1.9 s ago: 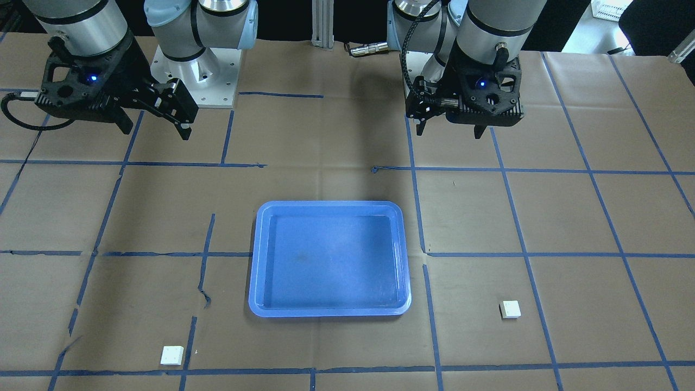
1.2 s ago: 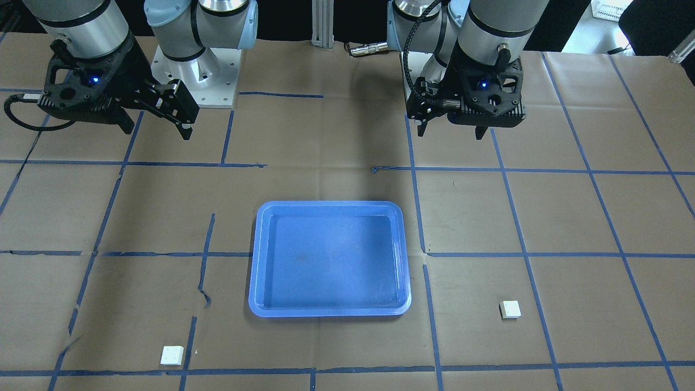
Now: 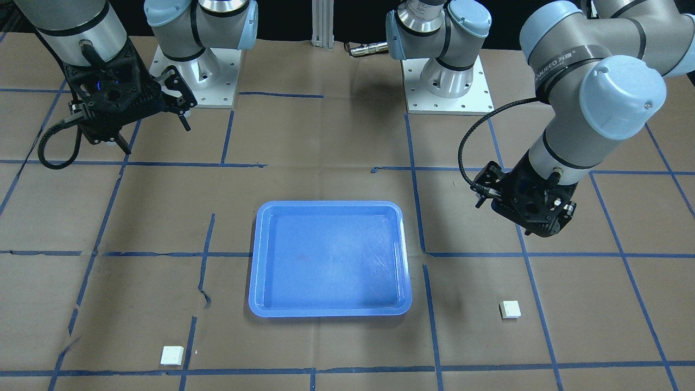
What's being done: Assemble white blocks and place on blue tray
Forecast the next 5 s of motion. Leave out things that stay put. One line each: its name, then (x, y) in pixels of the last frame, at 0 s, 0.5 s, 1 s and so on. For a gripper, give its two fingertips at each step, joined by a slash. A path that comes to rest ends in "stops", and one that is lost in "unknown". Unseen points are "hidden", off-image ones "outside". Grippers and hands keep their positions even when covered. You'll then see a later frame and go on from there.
white block: (510, 310) (510, 310) (510, 310) (510, 310) (510, 310) (510, 310) (483, 300) (439, 285) (394, 269) (368, 261) (354, 257)
robot's left gripper: (524, 226)/(478, 203) (521, 273)/(492, 234) (522, 309)/(504, 266) (517, 322)/(503, 280) (514, 326)/(502, 285) (515, 327)/(503, 288) (513, 318)/(509, 302) (508, 313)/(503, 297) (407, 285)/(407, 269) (350, 258)/(350, 243) (344, 260)/(344, 246)
robot's right gripper: (186, 130)/(132, 150) (159, 145)/(120, 184) (102, 204)/(65, 253) (78, 279)/(48, 339) (128, 303)/(112, 362) (154, 310)/(144, 363) (160, 326)/(153, 375) (168, 322)/(164, 369) (172, 320)/(167, 367) (171, 326)/(166, 368) (172, 341)/(170, 359)

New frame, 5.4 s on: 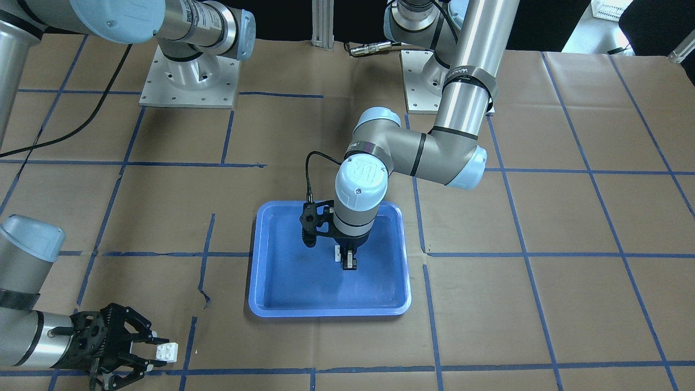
white block: (167, 352) (164, 320) (168, 291) (186, 266) (215, 249) (269, 250) (309, 252) (315, 253) (320, 250) (326, 248) (328, 247)
robot's left gripper: (344, 260)/(343, 247) (344, 268)/(343, 236) (351, 251)/(350, 213) (382, 188)/(376, 146) (397, 145)/(387, 103) (409, 142)/(377, 106) (420, 140)/(365, 124) (456, 142)/(399, 134) (510, 152)/(454, 150) (500, 128)/(447, 125) (498, 122)/(445, 119)
robot's right gripper: (166, 343)/(164, 362) (156, 325)/(152, 345) (165, 279)/(162, 297) (175, 261)/(171, 279) (218, 238)/(215, 255) (280, 240)/(277, 256) (309, 245)/(308, 260) (314, 247)/(313, 261) (321, 244)/(320, 258) (325, 241)/(325, 255) (329, 239)/(329, 253)

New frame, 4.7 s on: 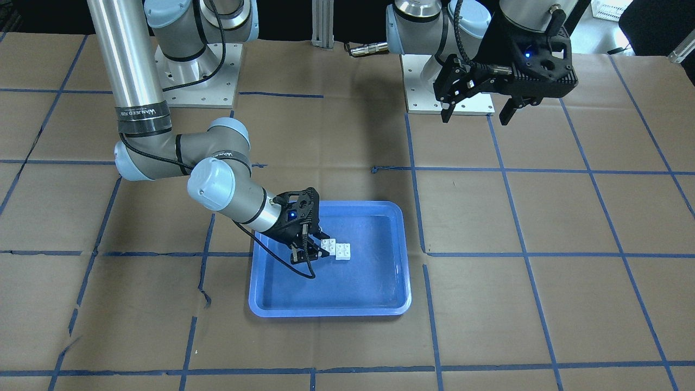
robot's right gripper: (327, 240)/(327, 254) (330, 240)/(329, 253) (329, 241)/(329, 254) (330, 243)/(329, 256) (330, 243)/(329, 256) (330, 242)/(329, 256) (330, 241)/(329, 257) (330, 241)/(329, 258) (329, 240)/(327, 264) (314, 238)/(304, 277) (257, 208)/(232, 245)

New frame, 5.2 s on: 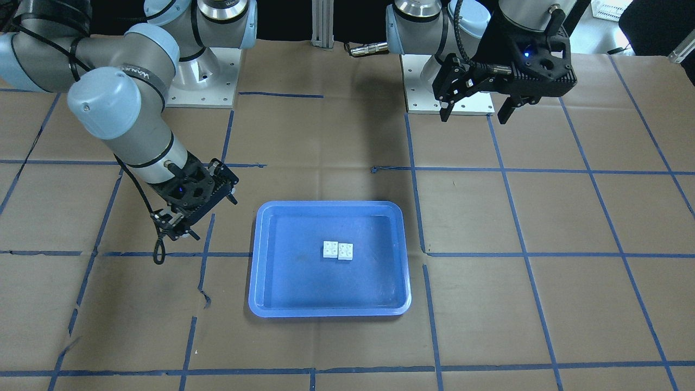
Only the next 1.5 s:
robot's right gripper: (231, 203)/(196, 233) (201, 180)/(152, 187) (190, 147)/(136, 143) (189, 140)/(136, 134)

